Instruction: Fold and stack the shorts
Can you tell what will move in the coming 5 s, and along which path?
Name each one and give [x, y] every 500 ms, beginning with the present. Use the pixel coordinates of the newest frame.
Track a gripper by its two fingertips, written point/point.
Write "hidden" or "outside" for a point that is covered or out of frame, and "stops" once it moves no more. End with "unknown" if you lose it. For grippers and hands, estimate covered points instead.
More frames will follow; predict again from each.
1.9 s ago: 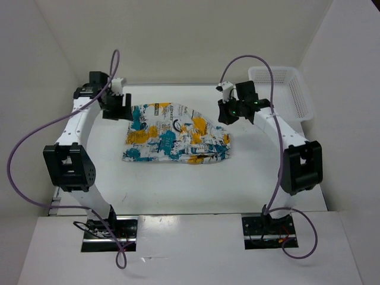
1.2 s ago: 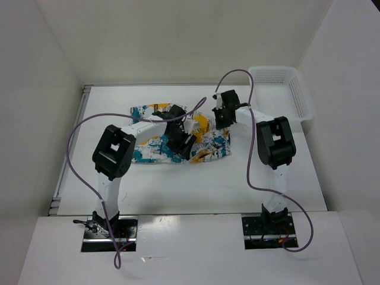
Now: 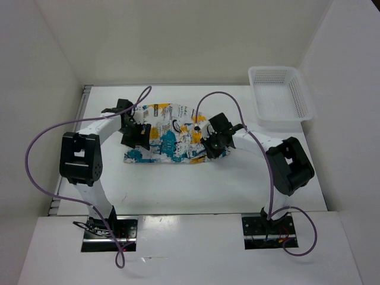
colourful printed shorts: [173, 136] [173, 136] [173, 136] [173, 137] [174, 141] [174, 141] [173, 141] [174, 139] [183, 134] [196, 129] [202, 122]
robot's left gripper: [136, 148]/[150, 149] [132, 148]/[146, 149] [133, 148]/[146, 148] [133, 148]/[146, 149] [133, 147]/[146, 148] [132, 147]/[146, 148] [132, 147]/[146, 148] [132, 147]/[146, 148] [133, 131]/[149, 133] [148, 133]/[158, 134] [174, 134]/[178, 135]
robot's right gripper: [208, 157]/[208, 157] [208, 157]/[208, 157] [195, 144]/[195, 144] [211, 158]/[211, 158] [208, 149]/[214, 142] [225, 147]/[237, 147] [220, 151]/[230, 152] [227, 143]/[227, 143] [232, 131]/[232, 131] [239, 119]/[239, 119] [231, 102]/[231, 102]

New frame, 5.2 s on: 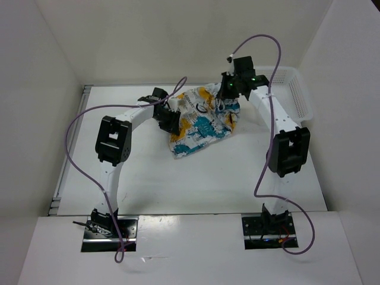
colourful printed shorts: [202, 119] [193, 122] [187, 125] [185, 125] [182, 125] [180, 125] [180, 125] [180, 124] [179, 124] [178, 127] [178, 129]
robot's left gripper: [175, 134]/[179, 135] [175, 132]/[180, 134] [151, 129]/[163, 130] [151, 125]/[159, 126] [146, 123]/[157, 124] [151, 115]/[164, 117] [163, 129]/[171, 131] [163, 123]/[165, 124] [157, 120]/[164, 121] [158, 120]/[163, 120] [149, 114]/[163, 115]
robot's right gripper: [217, 97]/[217, 97] [178, 114]/[178, 114] [175, 120]/[175, 120] [166, 124]/[168, 124] [144, 128]/[151, 123] [172, 136]/[178, 128] [173, 135]/[177, 129] [175, 134]/[175, 134] [168, 142]/[168, 142] [153, 142]/[153, 142] [151, 152]/[156, 141]

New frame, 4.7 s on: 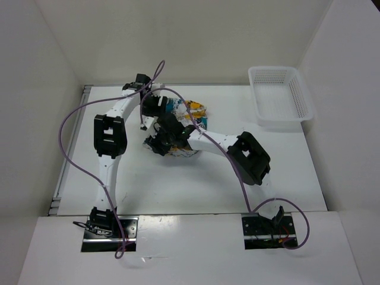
robot's left gripper: [154, 118]/[166, 119] [148, 106]/[162, 108] [160, 115]/[173, 118] [162, 125]/[164, 125] [160, 127]/[161, 127] [160, 126]/[162, 127] [160, 121]/[163, 122] [159, 114]/[166, 116] [149, 107]/[162, 109] [157, 117]/[164, 119] [163, 135]/[170, 137]
robot's right gripper: [154, 152]/[158, 144] [164, 130]/[170, 123] [190, 145]/[192, 144] [190, 160]/[190, 160] [202, 143]/[203, 142] [196, 125]/[197, 124] [167, 135]/[167, 134] [171, 147]/[171, 147] [154, 139]/[154, 138] [179, 132]/[179, 132] [189, 139]/[189, 139]

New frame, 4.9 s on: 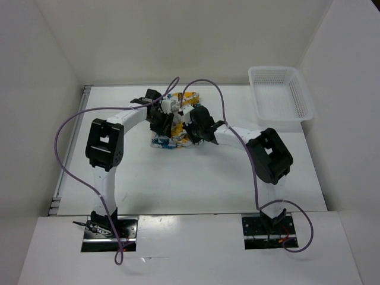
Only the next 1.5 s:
robot's left gripper: [164, 134]/[171, 136] [163, 134]/[172, 137] [145, 104]/[160, 108] [82, 119]/[101, 116]
robot's right gripper: [189, 138]/[189, 138] [189, 140]/[189, 140] [196, 105]/[196, 105] [248, 111]/[251, 109]

